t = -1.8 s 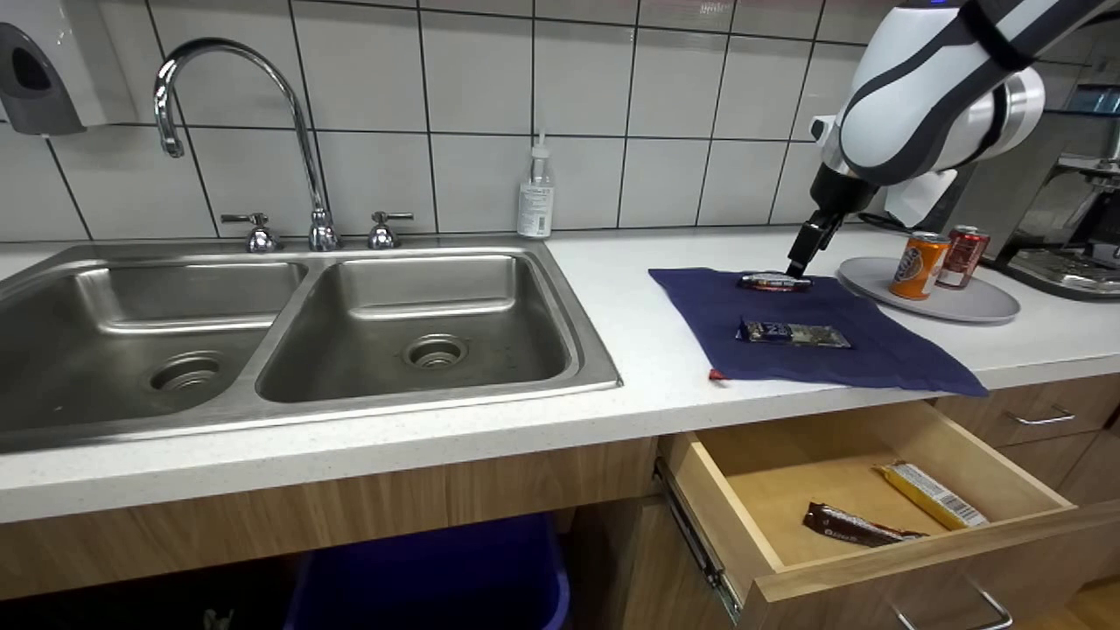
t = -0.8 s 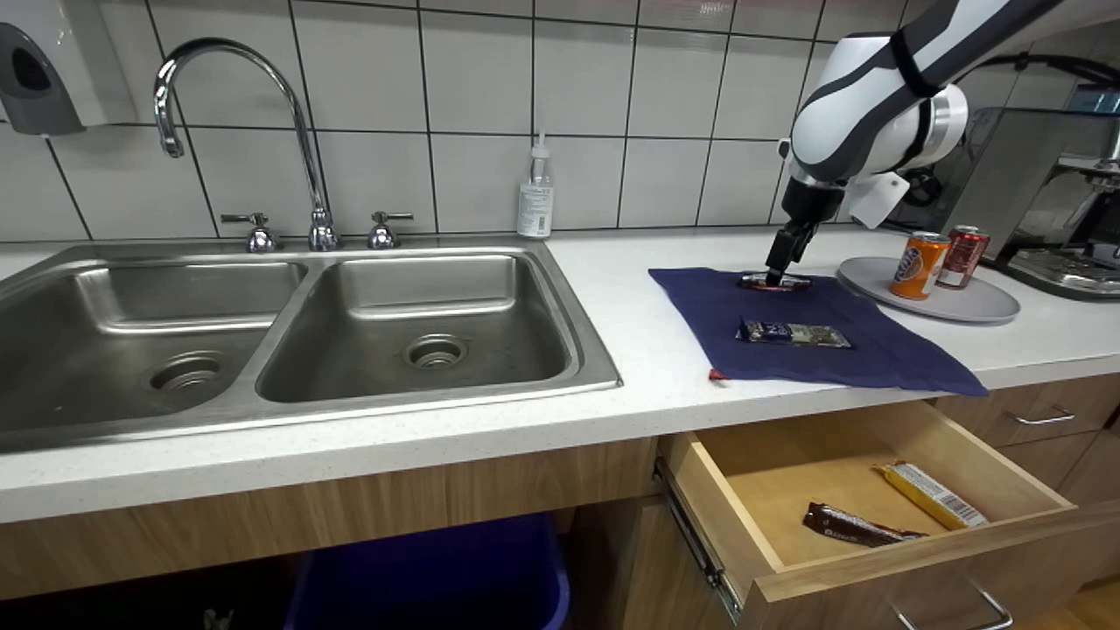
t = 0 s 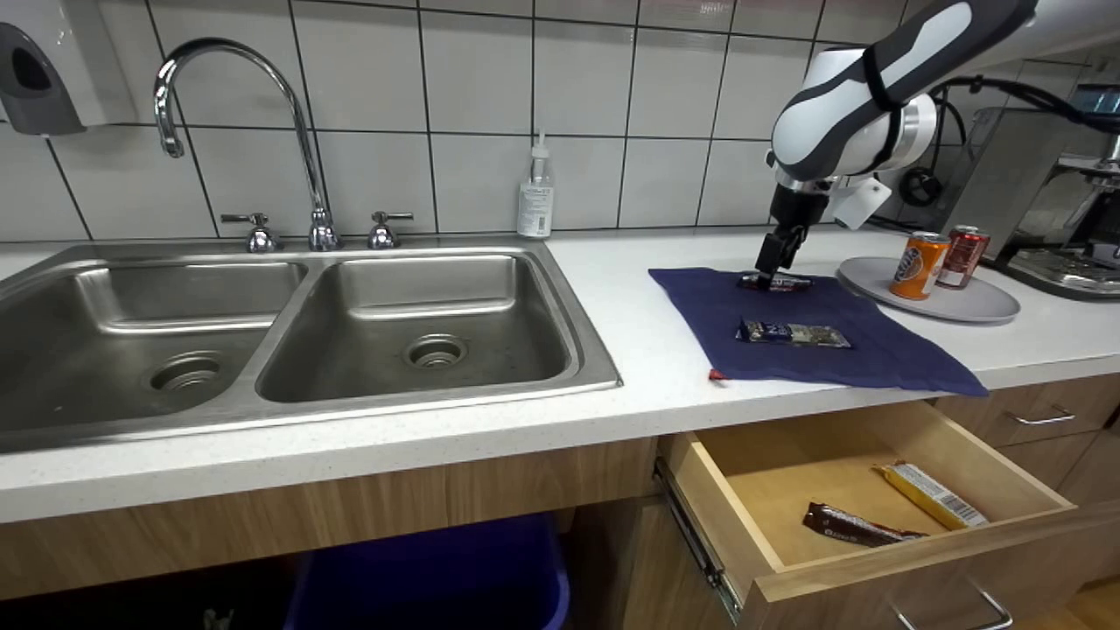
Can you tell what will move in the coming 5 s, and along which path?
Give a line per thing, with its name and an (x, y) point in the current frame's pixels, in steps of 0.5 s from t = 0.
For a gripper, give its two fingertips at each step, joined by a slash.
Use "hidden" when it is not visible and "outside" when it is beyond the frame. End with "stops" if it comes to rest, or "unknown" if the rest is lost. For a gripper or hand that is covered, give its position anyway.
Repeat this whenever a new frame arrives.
brown and silver snack bar: (773, 283) (773, 283) (772, 281) (770, 278) (772, 277) (782, 273) (798, 278) (821, 291) (849, 299) (879, 313) (909, 330)
gripper: (782, 268)/(765, 289) (777, 268)/(760, 289) (770, 278)/(761, 287) (766, 280)/(763, 283) (767, 278)/(765, 282) (776, 275)/(773, 278) (790, 281)/(788, 285) (811, 292)/(810, 296) (836, 299)/(836, 304) (864, 312)/(864, 318) (891, 327)/(893, 334)

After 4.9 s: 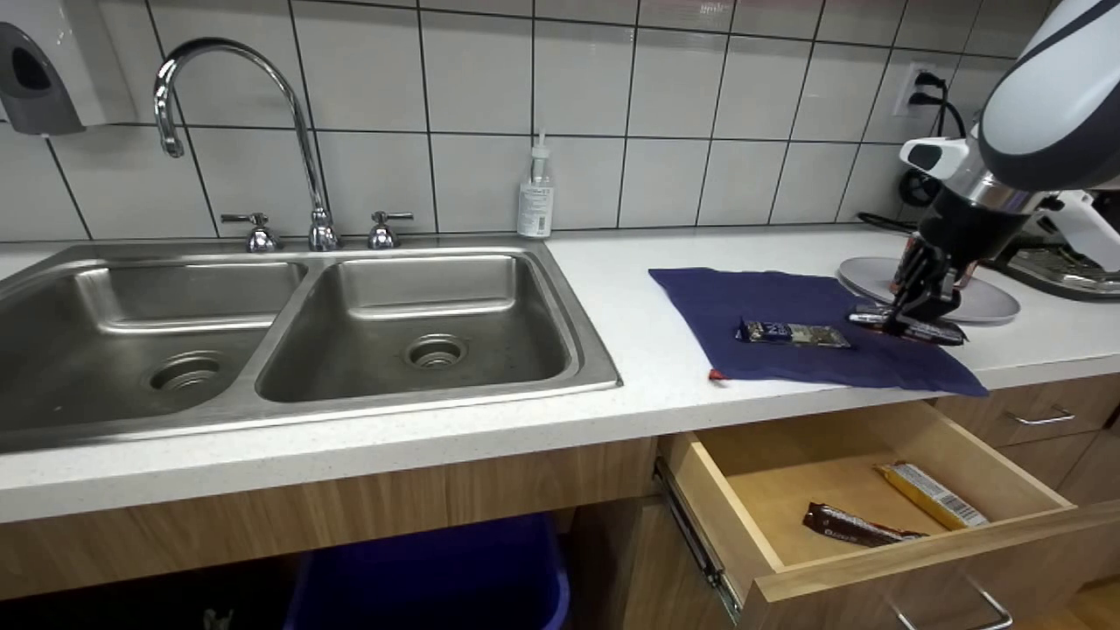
brown and silver snack bar: (907, 327) (927, 349) (952, 380) (953, 393) (952, 405) (962, 420) (922, 482) (895, 516) stops
gripper: (889, 325)/(890, 332) (904, 345)/(907, 353) (927, 381)/(931, 390) (929, 390)/(933, 400) (929, 406)/(934, 416) (939, 422)/(945, 432) (947, 429)/(956, 445) (935, 403)/(967, 455) (920, 378)/(957, 443) (897, 354)/(923, 416) (863, 318)/(881, 373)

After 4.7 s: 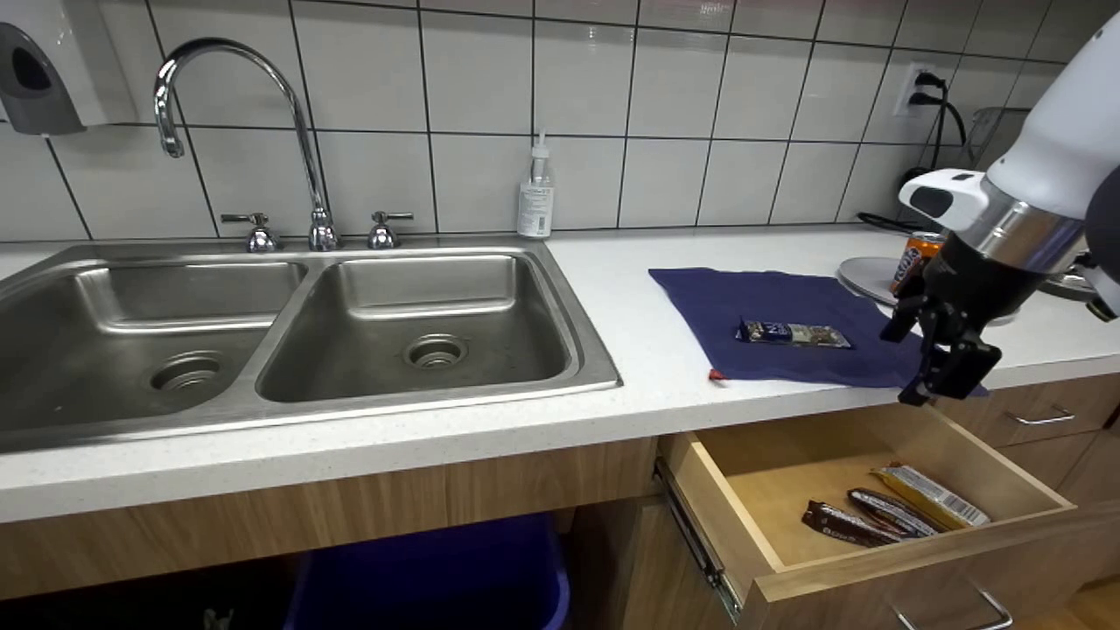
gripper: (885, 341)/(908, 400) (853, 310)/(869, 363) (833, 296)/(849, 343) (827, 294)/(845, 338) (811, 300)/(830, 340) (791, 305)/(809, 345) (777, 311)/(795, 350) (773, 319)/(788, 349) (774, 326)/(780, 338) (777, 325)/(782, 337) (788, 325)/(794, 337)

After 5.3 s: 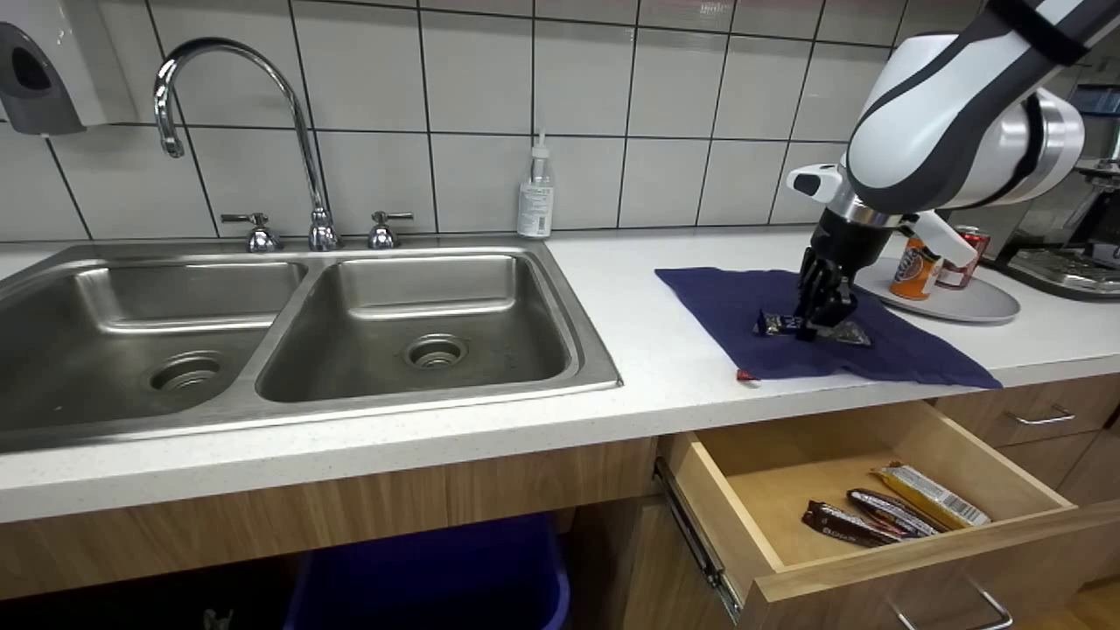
gripper: (797, 325)/(803, 338) (805, 318)/(811, 331) (809, 313)/(816, 329) (808, 299)/(826, 338) (808, 299)/(828, 340) (808, 302)/(828, 343) (806, 306)/(825, 346) (801, 306)/(820, 344) (800, 304)/(819, 340) (797, 308)/(816, 343) (793, 313)/(811, 345)

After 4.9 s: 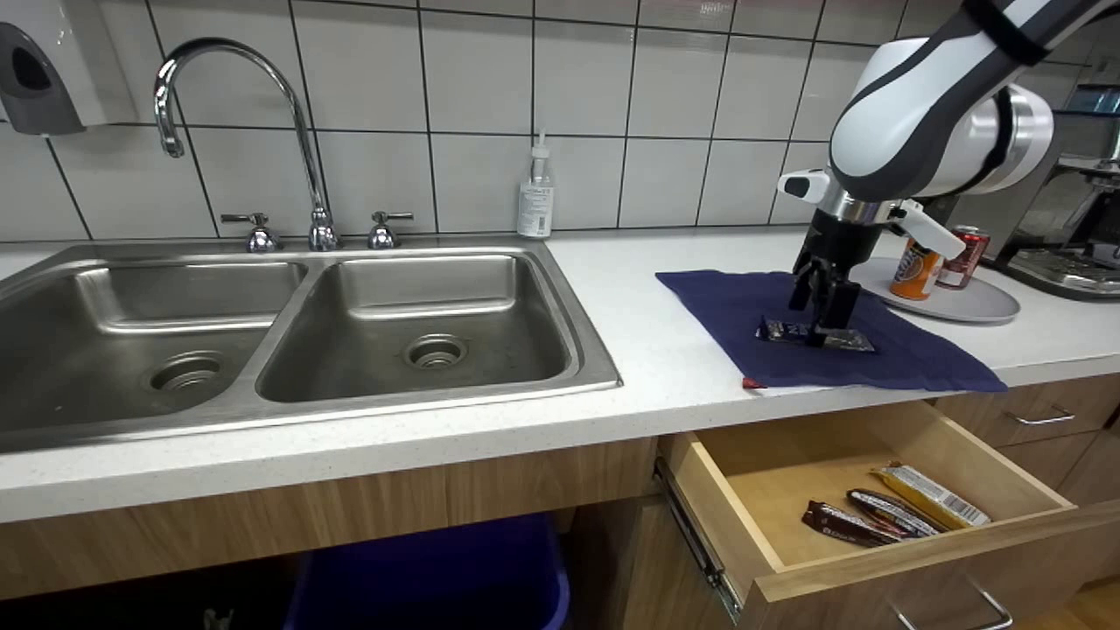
blue and clear wrapped nut bar: (815, 336) (814, 333) (813, 331) (812, 329) (817, 329) (831, 337) (850, 351) (870, 365) (891, 384) (910, 404) (925, 421)
gripper: (794, 310)/(813, 345) (795, 325)/(804, 342) (795, 327)/(801, 338) (795, 324)/(801, 335) (798, 321)/(804, 332) (813, 331)/(820, 343) (827, 342)/(835, 354) (847, 356)/(856, 371) (864, 375)/(875, 391) (878, 394)/(891, 411) (893, 410)/(907, 429)

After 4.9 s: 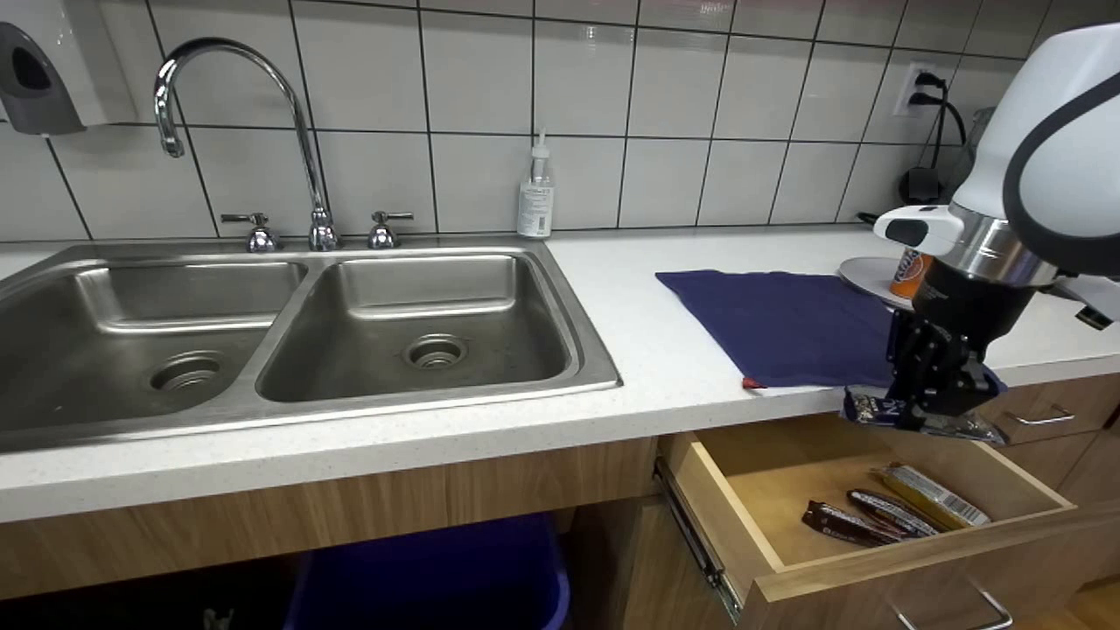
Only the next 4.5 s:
blue and clear wrapped nut bar: (924, 420) (929, 424) (935, 427) (869, 488) (856, 505) stops
gripper: (892, 408)/(905, 427) (897, 414)/(911, 433) (899, 416)/(913, 435) (894, 403)/(925, 443) (891, 379)/(929, 437) (919, 350)/(938, 408) (940, 349)/(939, 403) (966, 382)/(956, 433) (995, 404)/(978, 452) (1027, 426)/(1005, 471)

